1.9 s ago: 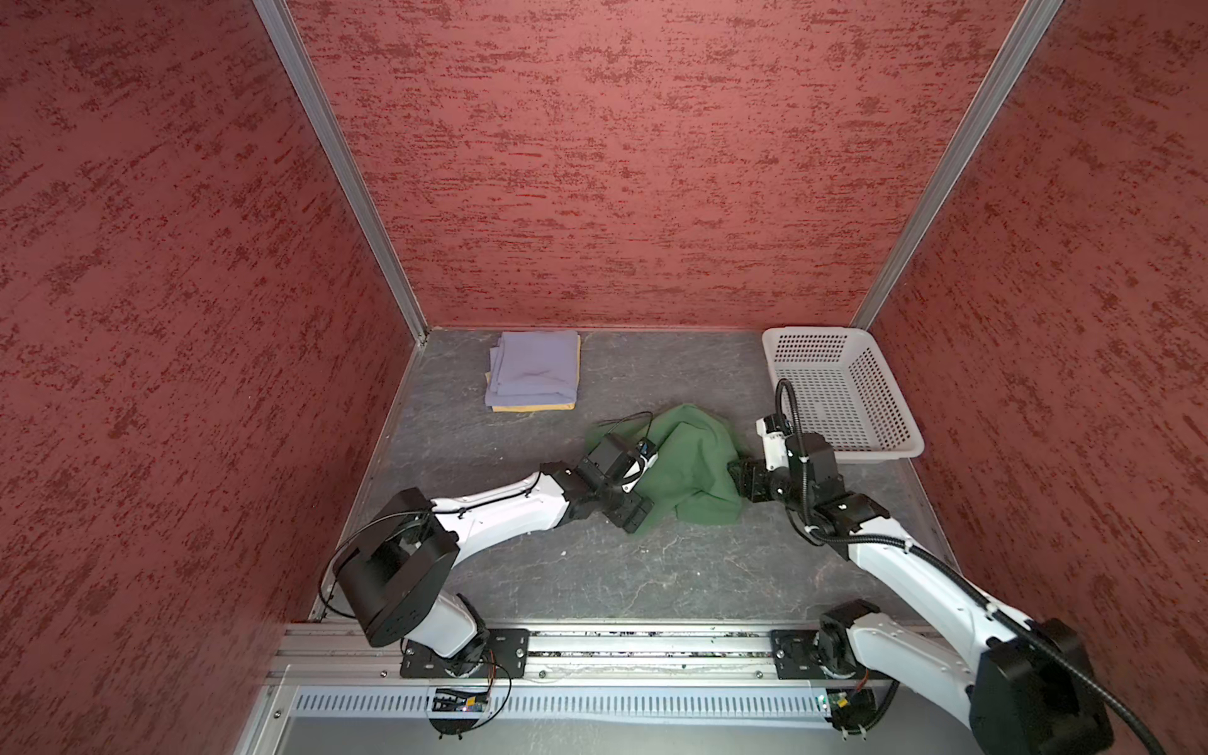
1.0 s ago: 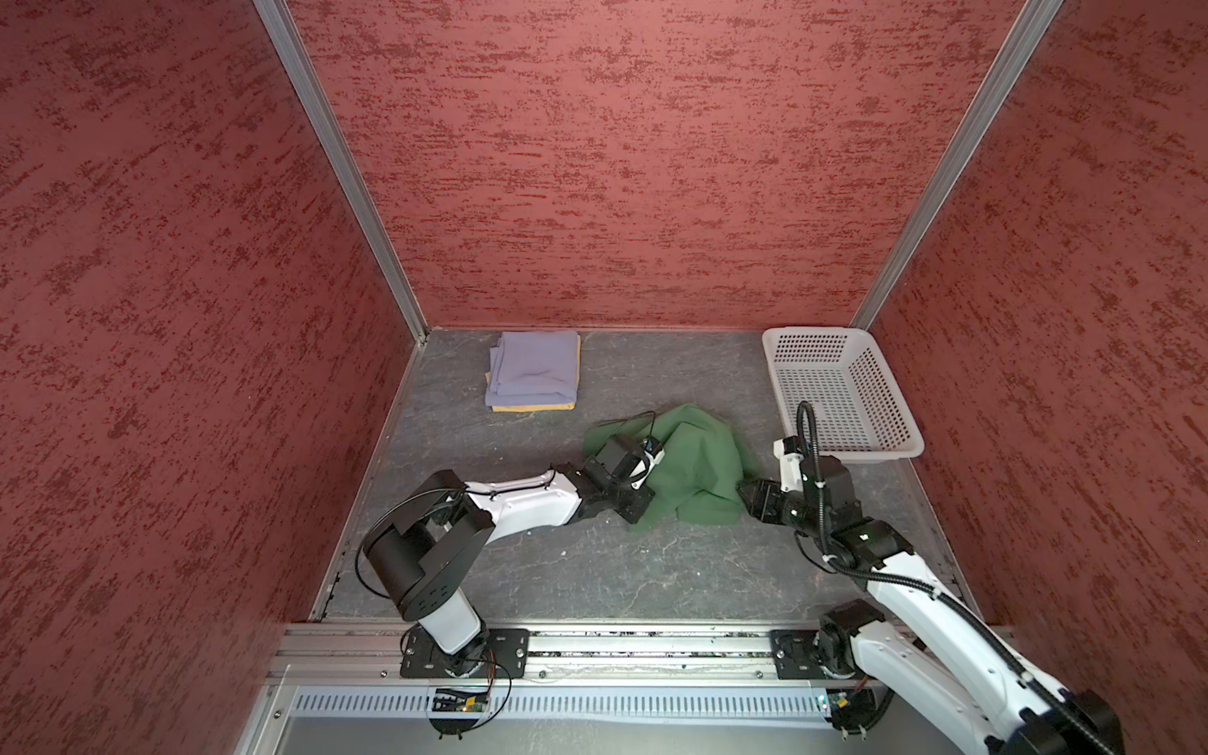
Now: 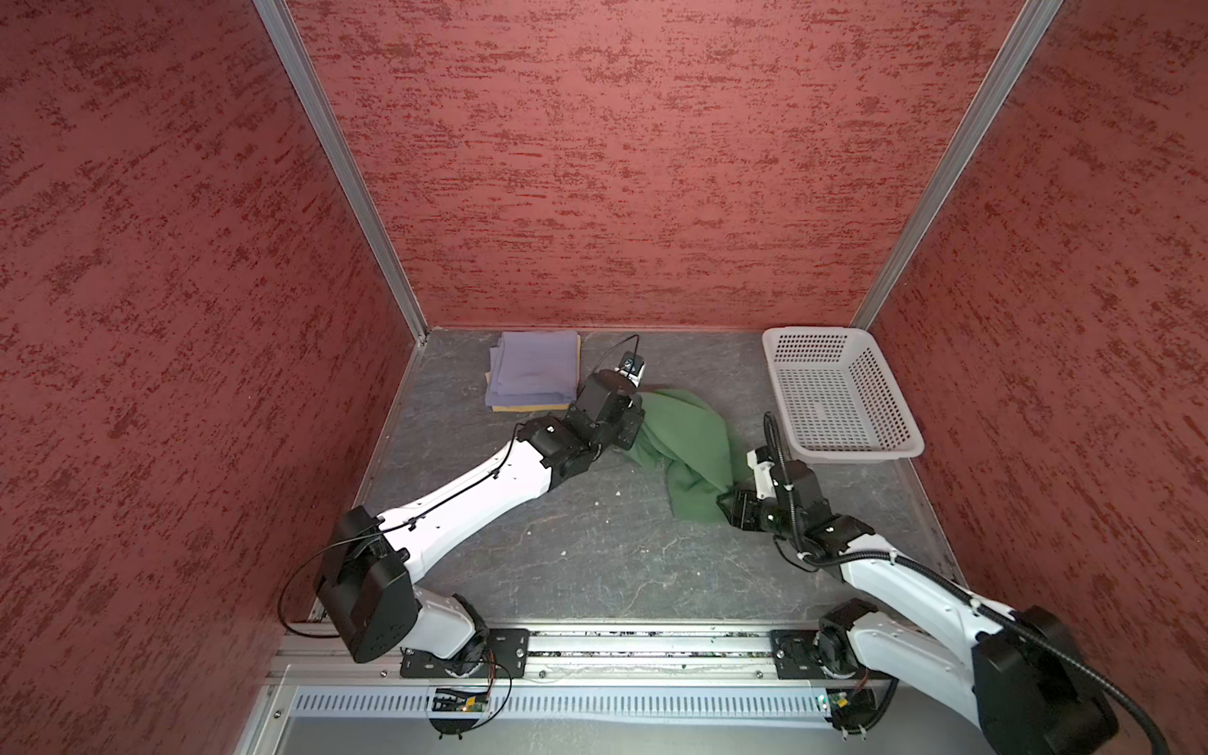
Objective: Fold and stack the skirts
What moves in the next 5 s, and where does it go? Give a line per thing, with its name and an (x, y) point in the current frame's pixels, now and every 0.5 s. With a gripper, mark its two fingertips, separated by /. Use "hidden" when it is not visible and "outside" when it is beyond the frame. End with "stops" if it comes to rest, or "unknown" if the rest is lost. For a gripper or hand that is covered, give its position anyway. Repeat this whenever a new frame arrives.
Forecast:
green skirt: (681, 447) (670, 438) (666, 436) (661, 434) (660, 414) (665, 412) (666, 408) (669, 368) (674, 356) (662, 417) (658, 432)
robot's left gripper: (625, 404)/(626, 404) (611, 392)/(611, 393) (610, 392)/(611, 393) (602, 391)/(603, 391) (586, 361)/(587, 361) (581, 353)/(582, 354) (576, 339)/(577, 339) (604, 281)/(605, 281) (603, 284)/(604, 285) (591, 409)/(592, 410) (574, 440)/(574, 440)
robot's right gripper: (717, 501)/(736, 502) (706, 496)/(723, 495) (696, 485)/(712, 482) (700, 481)/(701, 480) (738, 405)/(740, 404) (776, 377)/(778, 376) (766, 373)/(767, 372) (770, 338)/(772, 337) (767, 342)/(769, 342) (740, 435)/(741, 435) (726, 473)/(734, 474)

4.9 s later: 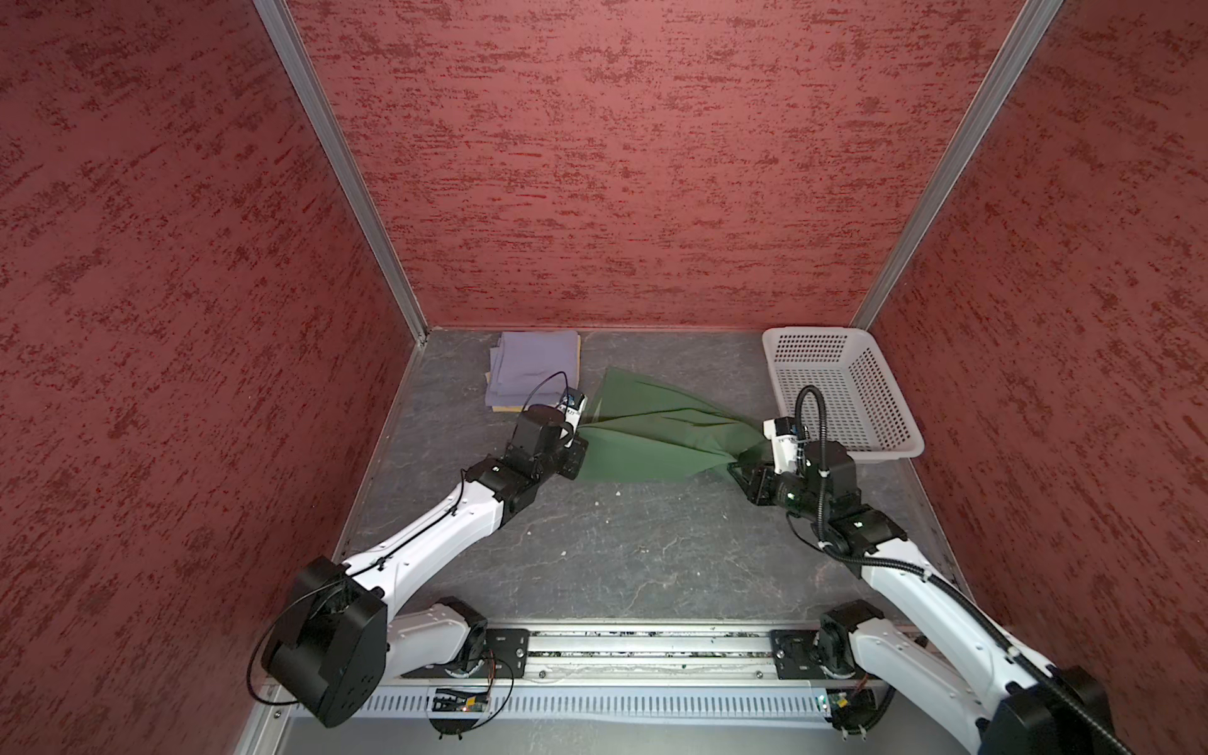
green skirt: (657, 430) (662, 439) (667, 448) (670, 452) (669, 450) (668, 448) (667, 445) (653, 434) (632, 451) (640, 423) (658, 362)
robot's left gripper: (575, 435)/(576, 435) (581, 455)/(582, 455) (568, 464)/(568, 464) (565, 465)/(566, 465) (565, 470)/(566, 470) (563, 469)/(564, 469) (560, 467)/(561, 467) (557, 419)/(558, 420) (534, 441)/(535, 441) (551, 366)/(552, 367) (595, 275)/(596, 275)
robot's right gripper: (728, 467)/(734, 467) (734, 457)/(746, 458) (713, 477)/(727, 470) (698, 516)/(709, 500) (693, 554)/(698, 536) (699, 565)/(704, 544) (703, 551)/(703, 550) (699, 507)/(699, 507) (711, 508)/(711, 507) (742, 425)/(743, 424) (777, 342)/(778, 342)

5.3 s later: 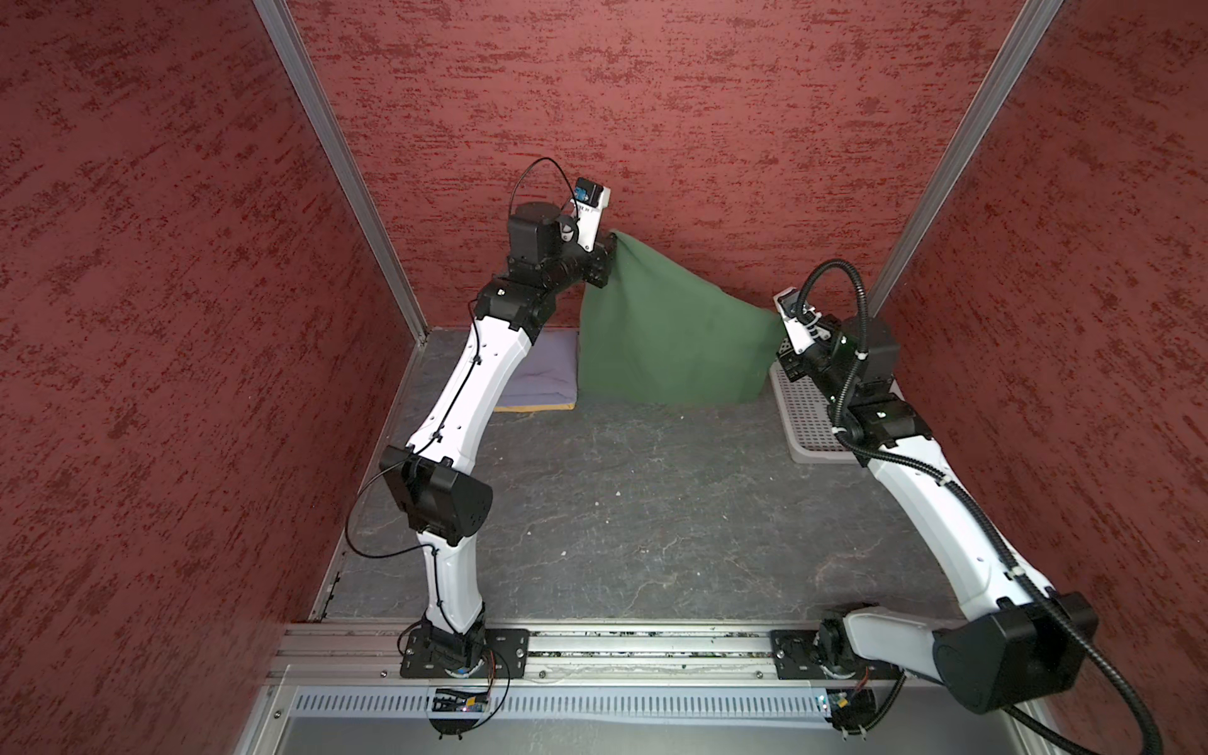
green skirt: (668, 332) (681, 368) (649, 437) (649, 442) (650, 442) (651, 440) (654, 430) (655, 420) stops
robot's left gripper: (612, 235)/(613, 235) (599, 301)/(600, 301) (562, 400)/(563, 400) (561, 405)/(562, 405) (595, 370)/(596, 370) (615, 368)/(616, 368) (606, 366)/(607, 366) (601, 368)/(601, 368) (579, 366)/(600, 371) (588, 366)/(622, 381) (663, 410)/(680, 443)
robot's right gripper: (786, 319)/(786, 319) (774, 368)/(775, 368) (710, 488)/(710, 488) (710, 498)/(710, 498) (734, 470)/(734, 469) (744, 450)/(744, 450) (749, 430)/(749, 430) (743, 411)/(744, 411) (739, 399)/(743, 397) (724, 394)/(750, 384) (740, 362)/(786, 363)

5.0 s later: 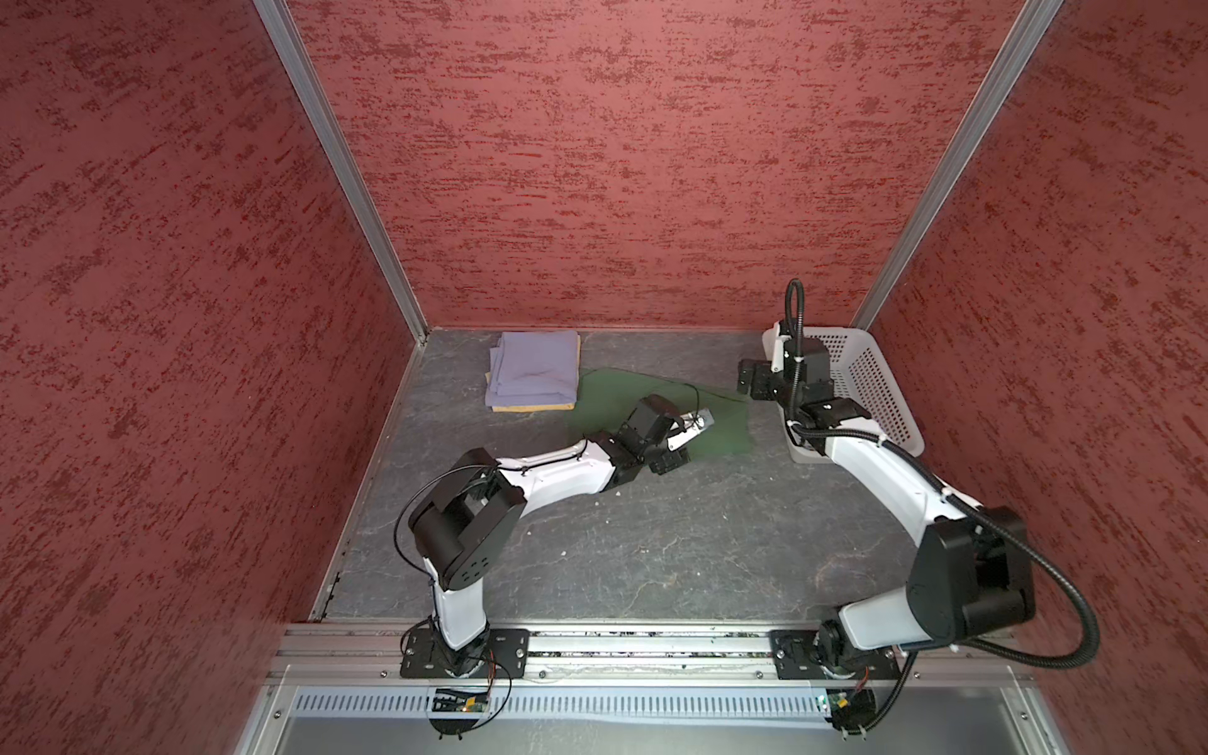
green skirt: (659, 415) (653, 415) (653, 413) (648, 421) (649, 444) (659, 455) (664, 458) (666, 460) (668, 463) (672, 469) (677, 474)
robot's left gripper: (668, 415)/(684, 448) (708, 451)/(711, 477) (700, 443)/(702, 455) (695, 453)/(695, 454) (691, 489)/(691, 490) (697, 499)/(698, 500) (698, 502)/(698, 503) (698, 502)/(699, 503) (697, 503)/(698, 504) (674, 499)/(689, 524) (692, 492)/(694, 494)
robot's right gripper: (742, 365)/(789, 367) (755, 391)/(799, 398) (753, 399)/(796, 407) (746, 411)/(786, 419) (738, 438)/(769, 450) (741, 479)/(771, 497) (736, 485)/(763, 506) (735, 485)/(756, 504) (742, 491)/(748, 497) (756, 494)/(757, 495) (763, 487)/(764, 488)

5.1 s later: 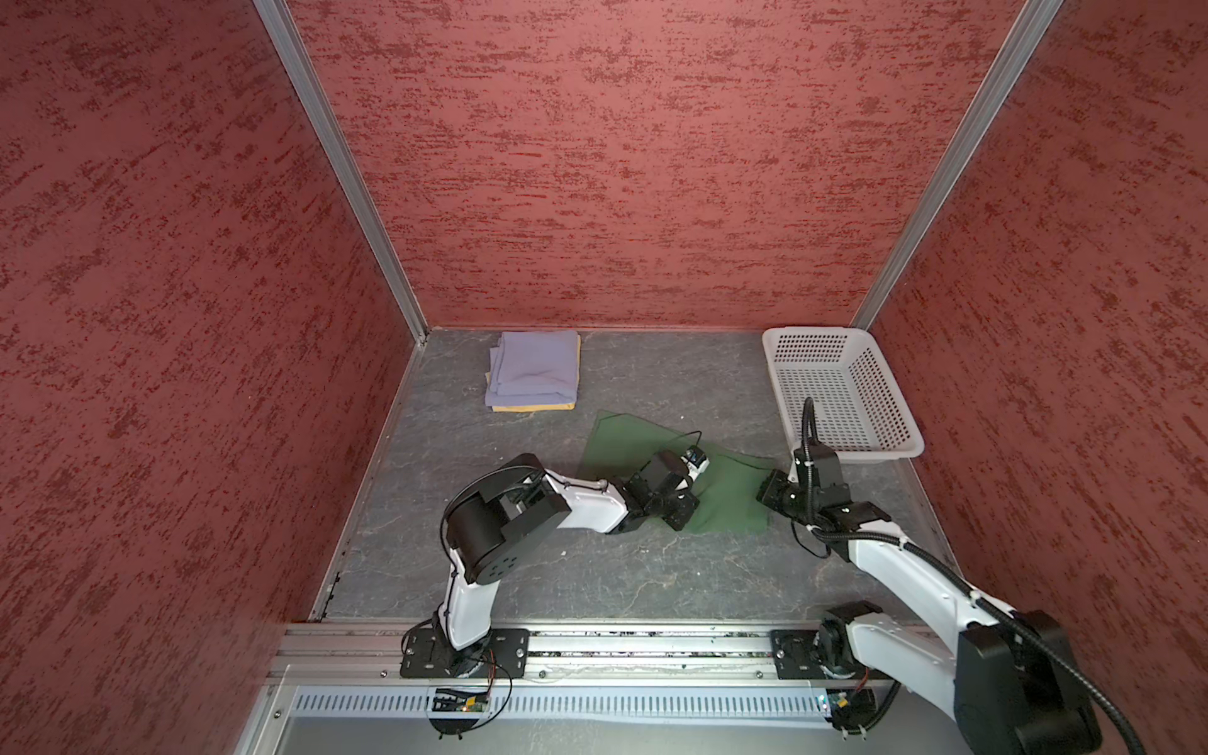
green skirt: (678, 476) (684, 472) (691, 468) (698, 464) (694, 462) (690, 461) (685, 459) (677, 457) (669, 456) (660, 454) (648, 452)
robot's left gripper: (692, 500)/(693, 500) (698, 496)/(699, 497) (657, 467)/(660, 469) (624, 485)/(627, 486) (687, 467)/(689, 469) (708, 502)/(708, 502) (705, 502)/(706, 503) (662, 471)/(664, 472) (626, 492)/(627, 492) stops
robot's right gripper: (763, 485)/(764, 486) (765, 463)/(766, 463) (775, 444)/(777, 444) (763, 427)/(764, 427) (757, 429)/(758, 429) (753, 427)/(754, 427) (733, 418)/(734, 418) (736, 417)/(737, 417) (725, 409)/(726, 409) (663, 415)/(664, 415) (630, 430)/(631, 430)

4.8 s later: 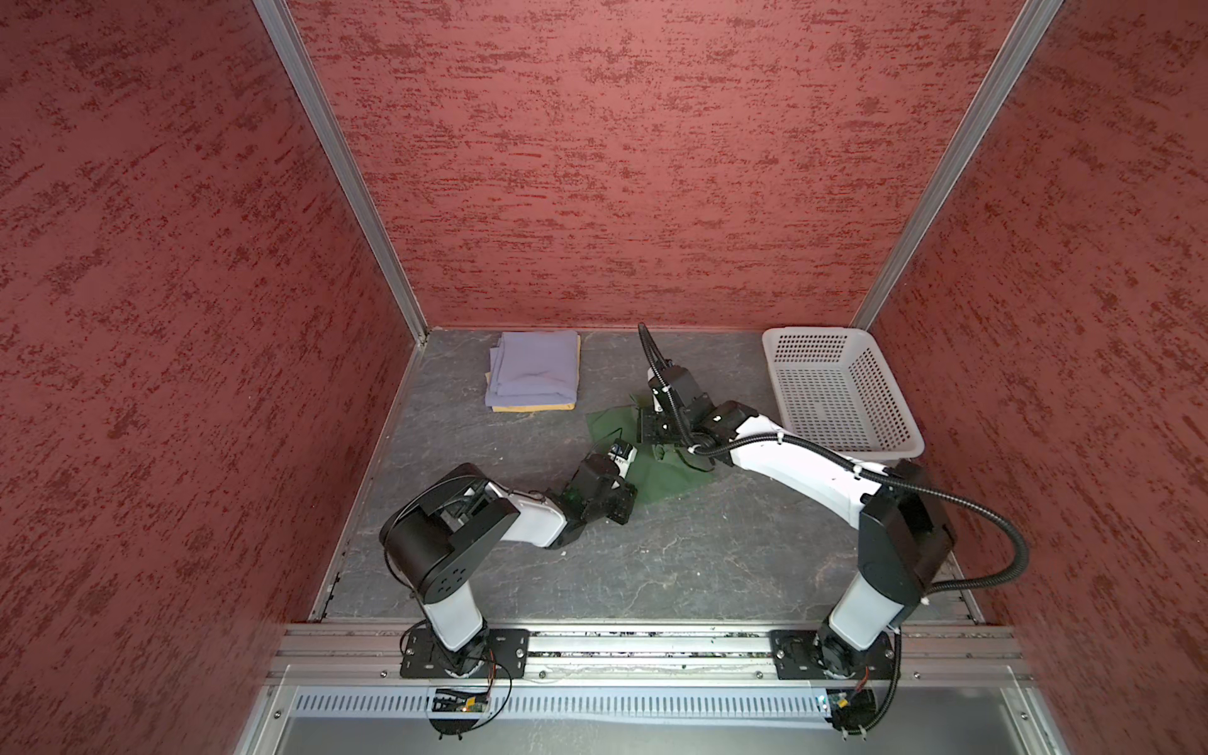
green skirt: (653, 453) (641, 452) (635, 453) (631, 454) (627, 454) (619, 457) (614, 460) (615, 459) (619, 456) (625, 453) (630, 455)
robot's left gripper: (633, 489)/(633, 490) (631, 490)/(632, 490) (622, 494)/(622, 494) (602, 479)/(603, 479) (600, 479)/(600, 480) (602, 479)/(602, 479) (598, 483)/(599, 483) (586, 468)/(588, 469) (581, 452)/(585, 453) (601, 453)/(604, 453) (604, 456)/(607, 456)
robot's right gripper: (641, 423)/(642, 423) (620, 432)/(621, 432) (617, 437)/(618, 437) (625, 434)/(626, 434) (620, 439)/(621, 439) (603, 448)/(604, 448) (600, 462)/(602, 462) (591, 462)/(605, 462) (615, 435)/(621, 434) (638, 491)/(640, 490) (644, 499)/(646, 499)

